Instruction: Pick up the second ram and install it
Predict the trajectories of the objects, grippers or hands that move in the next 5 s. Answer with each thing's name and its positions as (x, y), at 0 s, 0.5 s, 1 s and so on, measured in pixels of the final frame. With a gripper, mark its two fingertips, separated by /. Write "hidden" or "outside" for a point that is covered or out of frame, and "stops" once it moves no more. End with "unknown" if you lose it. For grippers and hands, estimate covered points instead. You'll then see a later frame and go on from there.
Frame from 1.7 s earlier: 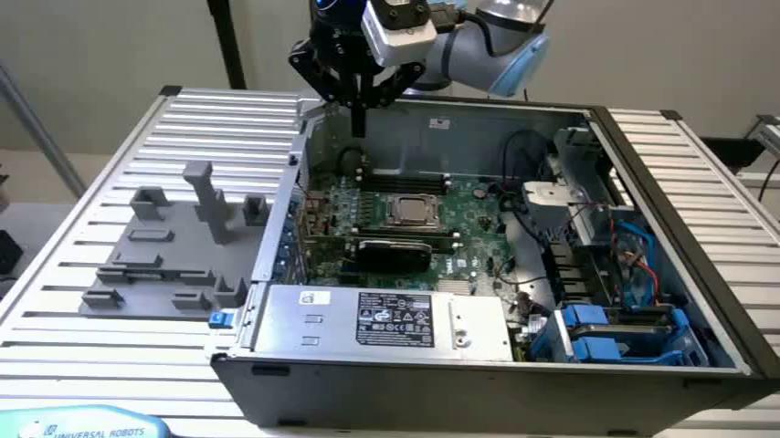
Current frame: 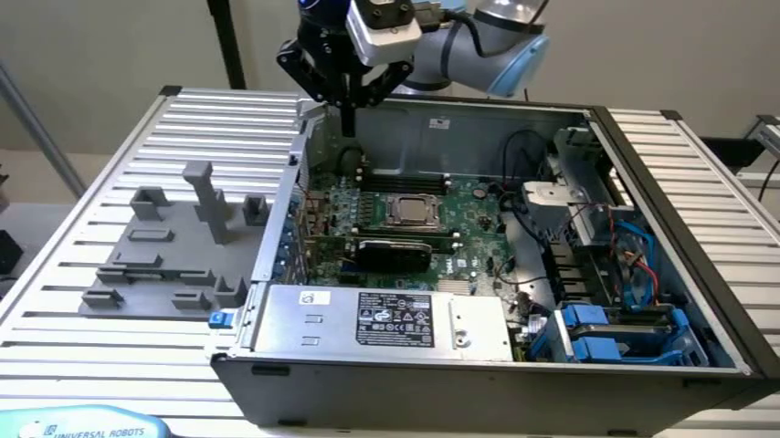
gripper: (351, 133)/(350, 133) (330, 133)/(329, 133) (309, 133)/(308, 133) (287, 133)/(287, 133) (266, 134)/(265, 134) (245, 137)/(244, 137) (224, 140)/(223, 140) (203, 145)/(202, 144) (182, 150)/(182, 150) (162, 155)/(161, 155) (145, 162)/(144, 162)

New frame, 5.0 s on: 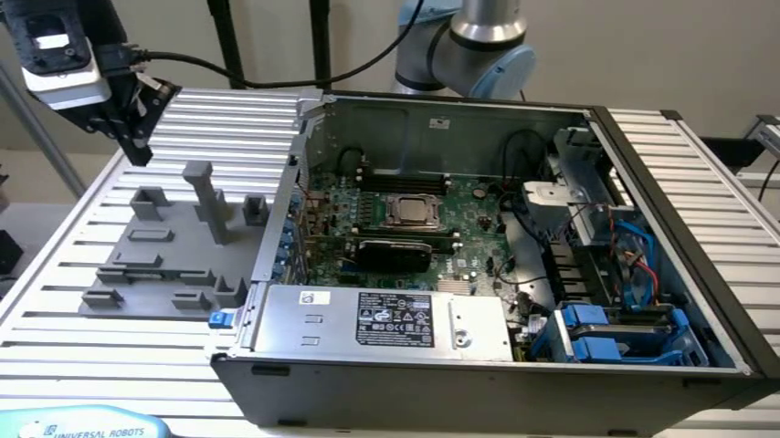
gripper: (145, 162)/(144, 162) (133, 170)/(133, 170) (122, 176)/(121, 176) (121, 177)/(120, 177) (121, 177)/(120, 177) (121, 177)/(120, 177) (121, 177)/(120, 177) (121, 179)/(120, 179) stops

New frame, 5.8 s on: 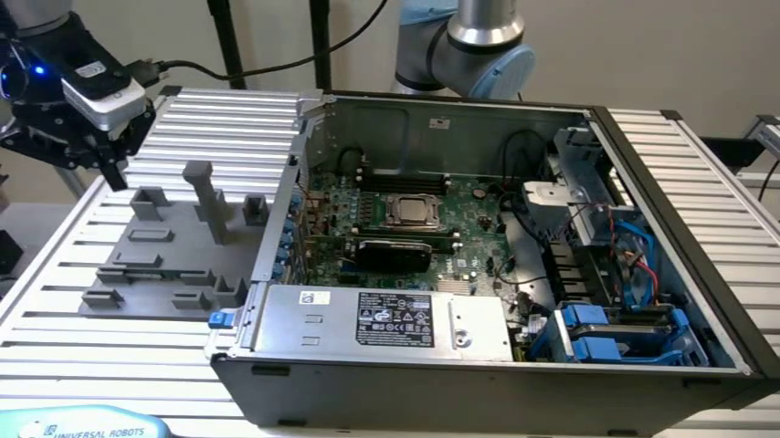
gripper: (121, 186)/(121, 186) (121, 188)/(121, 188) (121, 190)/(121, 190) (121, 192)/(121, 192) (122, 194)/(121, 194) (122, 196)/(122, 196) (122, 198)/(122, 198) (123, 200)/(123, 200) (124, 202)/(123, 203) stops

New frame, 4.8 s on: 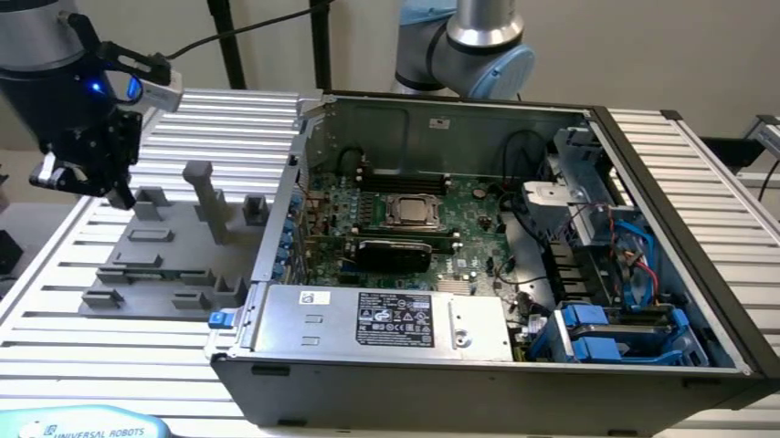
gripper: (125, 206)/(125, 207) (126, 209)/(126, 209) (128, 211)/(128, 212) (131, 215)/(131, 216) (138, 220)/(138, 221) (144, 226)/(143, 226) (146, 232)/(145, 235) (151, 232)/(145, 247) (153, 236)/(147, 253) (156, 241)/(149, 258) (158, 246)/(152, 263)

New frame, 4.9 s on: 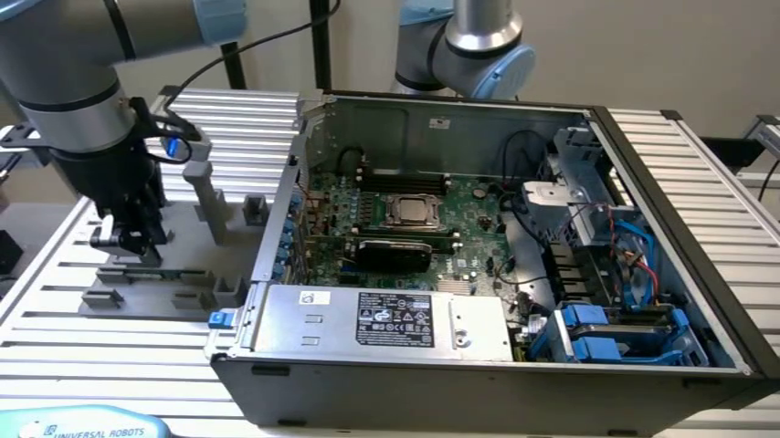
gripper: (158, 245)/(151, 262) (159, 251)/(153, 268) (161, 256)/(155, 273) (162, 260)/(156, 277) (162, 263)/(156, 280) (162, 265)/(156, 281) (161, 266)/(155, 283) (161, 267)/(155, 284) (161, 270)/(157, 282) stops

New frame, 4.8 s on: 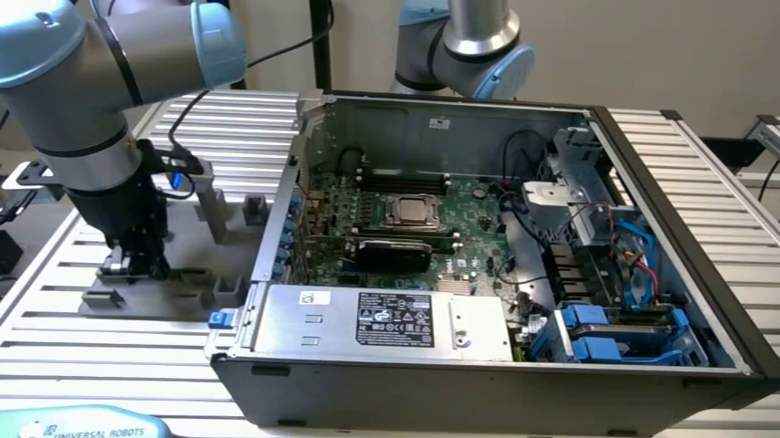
green RAM stick: (154, 274) (154, 274) (154, 274) (153, 273) (153, 272) (149, 266) (145, 259) (139, 248) (133, 236) (128, 224) (127, 213)
gripper: (160, 273)/(158, 279) (160, 274)/(159, 276) (160, 274)/(159, 276) (160, 274)/(159, 276) (159, 273)/(158, 275) (157, 268)/(156, 271) (151, 260)/(150, 262) (145, 248)/(144, 250) (140, 236)/(139, 239) (136, 223)/(134, 226) (136, 210)/(135, 212)

